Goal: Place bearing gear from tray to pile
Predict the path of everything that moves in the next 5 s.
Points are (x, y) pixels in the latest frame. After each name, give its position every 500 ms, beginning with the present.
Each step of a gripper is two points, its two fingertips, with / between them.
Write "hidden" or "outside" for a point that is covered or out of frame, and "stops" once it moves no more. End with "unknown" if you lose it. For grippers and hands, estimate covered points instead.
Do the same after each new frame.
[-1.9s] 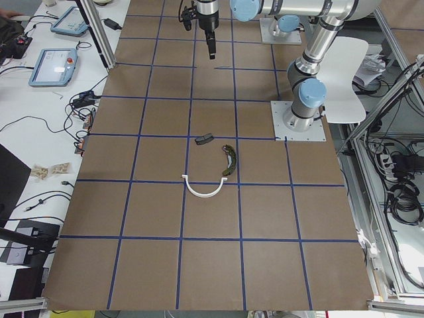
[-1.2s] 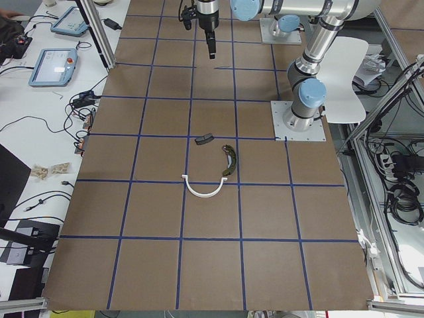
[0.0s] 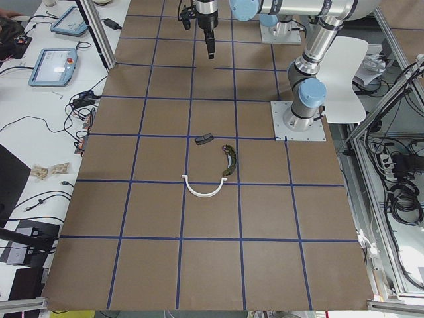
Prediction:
robot's right gripper: outside outside outside outside outside outside outside outside outside (194, 20)/(195, 18) (195, 55)/(196, 53)

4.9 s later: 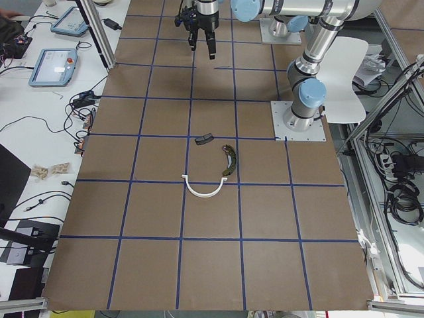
small black bearing gear: hidden hidden (197, 69) (197, 69) (197, 69) (197, 69) (197, 69) (197, 70) (197, 72) (193, 82) (188, 95)
robot's left gripper: (212, 59)/(210, 46) (212, 59)/(210, 46) (212, 59)/(209, 46) (206, 59)/(204, 45) (198, 56)/(199, 43) (192, 61)/(192, 49) (194, 65)/(194, 55) (196, 75)/(197, 64) (197, 75)/(197, 69) (194, 73)/(194, 70) (186, 87)/(186, 84)
robot's right gripper: (194, 50)/(195, 48) (197, 65)/(198, 62) (188, 39)/(192, 31) outside outside outside outside outside outside outside outside

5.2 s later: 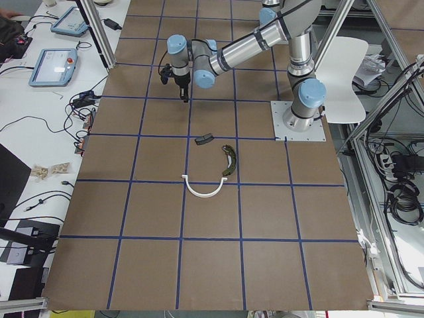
small black bearing gear: (186, 101) (192, 128) (197, 153) stops
robot's left gripper: (186, 101)/(186, 97) (192, 137)/(192, 133) (199, 154)/(199, 150) (195, 153)/(196, 146) (185, 142)/(188, 127) (182, 120)/(184, 106) (184, 106)/(185, 93) (187, 90)/(186, 78) (189, 74)/(187, 62) stops
robot's right gripper: outside (192, 0)/outside (190, 13)/(190, 11) (190, 15)/(191, 13) (192, 31)/(193, 30) (192, 57)/(193, 56) (186, 49)/(190, 45) (192, 1)/outside outside stops

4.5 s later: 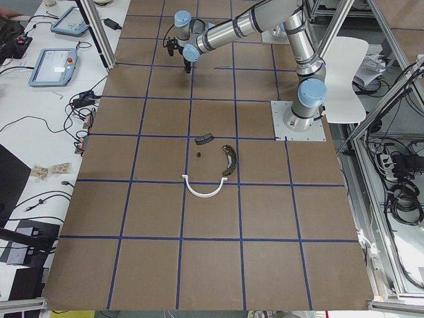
small black bearing gear: hidden hidden (185, 70) (184, 76) (181, 89) (186, 109) (191, 130) (196, 148) stops
robot's left gripper: (188, 73)/(186, 61) (188, 72)/(186, 62) (187, 70)/(186, 66) (184, 72)/(184, 69) (181, 89)/(181, 86) (185, 121)/(186, 117) (194, 145)/(194, 141) (197, 150)/(197, 146) (191, 139)/(193, 124) (183, 82)/(184, 70) (188, 48)/(189, 35)

